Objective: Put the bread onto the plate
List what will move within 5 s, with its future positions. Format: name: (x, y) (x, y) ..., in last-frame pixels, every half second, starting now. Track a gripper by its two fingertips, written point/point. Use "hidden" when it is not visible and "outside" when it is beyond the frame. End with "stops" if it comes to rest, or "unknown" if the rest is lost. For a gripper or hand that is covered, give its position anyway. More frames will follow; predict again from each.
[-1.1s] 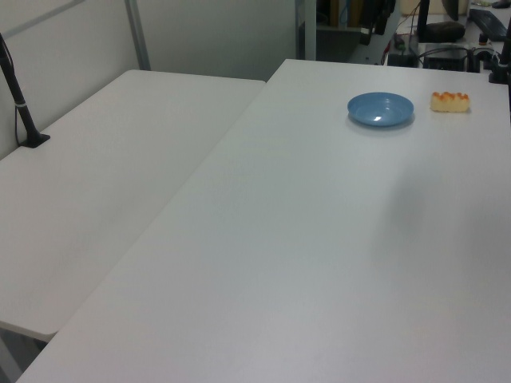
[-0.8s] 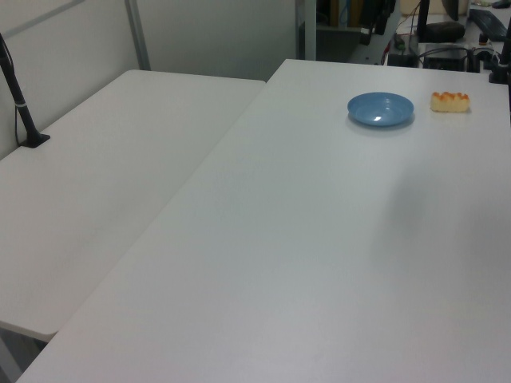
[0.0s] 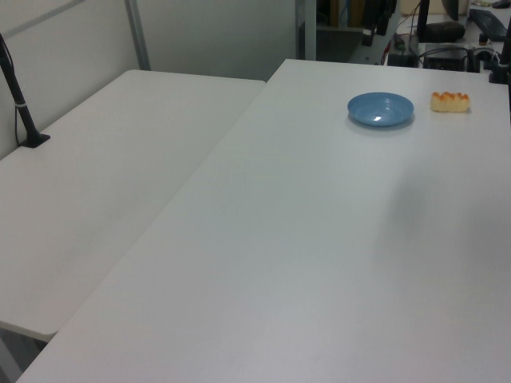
golden bread roll: (450, 102) (450, 102) (450, 102) (450, 102) (450, 102) (450, 102) (446, 93) (412, 81) (374, 92) (368, 103) (373, 102)
gripper: (379, 35)/(366, 45) (394, 40)/(383, 51) (418, 26)/(413, 39) (433, 45)/(429, 58) (445, 72)/(441, 86) (455, 91)/(452, 106) (457, 97)/(455, 104) (428, 69)/(425, 74) (376, 101)/(374, 105) (375, 104)/(373, 109) (382, 99)/(378, 110)

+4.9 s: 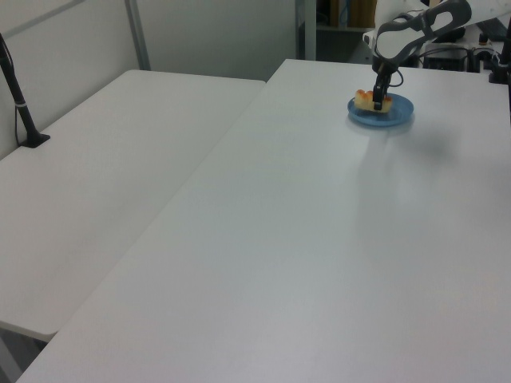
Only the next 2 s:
gripper: (381, 100)/(378, 109) (388, 88)/(378, 102) (410, 44)/(390, 55) (415, 25)/(397, 34) (395, 33)/(385, 44)

